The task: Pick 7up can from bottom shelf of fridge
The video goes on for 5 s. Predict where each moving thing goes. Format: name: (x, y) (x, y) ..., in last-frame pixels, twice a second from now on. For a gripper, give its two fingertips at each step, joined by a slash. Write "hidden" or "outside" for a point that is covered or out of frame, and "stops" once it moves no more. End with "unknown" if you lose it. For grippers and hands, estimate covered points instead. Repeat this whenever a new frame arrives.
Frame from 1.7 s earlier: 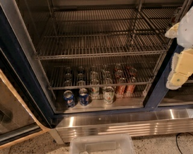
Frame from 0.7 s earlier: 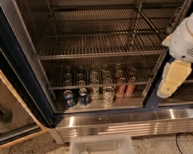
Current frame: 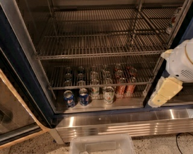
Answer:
robot gripper: (150, 105)/(161, 55) (146, 106)/(160, 58) (140, 109)/(159, 66) (132, 113)/(158, 77) (129, 115)/(158, 80) (124, 114)/(155, 85) (117, 113)/(149, 86) (108, 112)/(140, 86) (98, 113)/(130, 88) (91, 113)/(123, 90) (89, 113)/(120, 92)

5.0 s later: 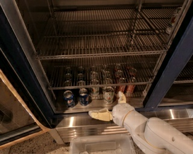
robot gripper: (89, 113)/(120, 92) (86, 117)/(116, 96) (81, 119)/(112, 99) (80, 119)/(111, 102) (80, 118)/(111, 104) (81, 118)/(111, 105) (82, 117)/(113, 107) (84, 116)/(115, 108) (84, 114)/(114, 108) (84, 112)/(114, 107) (85, 110)/(113, 107)

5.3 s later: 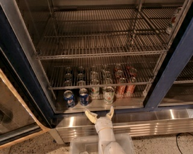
robot gripper: (85, 109)/(112, 106) (85, 109)/(114, 107) (85, 108)/(115, 107) (85, 108)/(116, 107) (86, 106)/(116, 106) (87, 105)/(118, 106) (89, 104)/(120, 106) (91, 103)/(122, 105) (92, 102)/(122, 103) (93, 100)/(120, 101) (93, 100)/(120, 100)

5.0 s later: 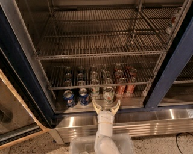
robot gripper: (93, 100)/(120, 100) (94, 98)/(121, 99) (96, 95)/(121, 96) (96, 95)/(121, 96) (97, 94)/(121, 96) (97, 93)/(122, 95) (100, 92)/(120, 95) (103, 93)/(117, 94) (103, 93)/(116, 94) (103, 93)/(116, 95) (103, 95)/(116, 97)

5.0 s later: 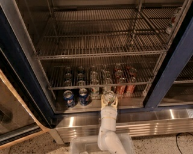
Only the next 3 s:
7up can: (109, 98) (108, 101) (108, 102) (108, 106) (108, 109) (108, 113) (108, 116)
robot gripper: (103, 95)/(116, 97) (101, 97)/(116, 99) (100, 99)/(116, 100) (100, 103)/(116, 103) (100, 105)/(116, 106) (100, 109)/(116, 108) (100, 112)/(116, 111)

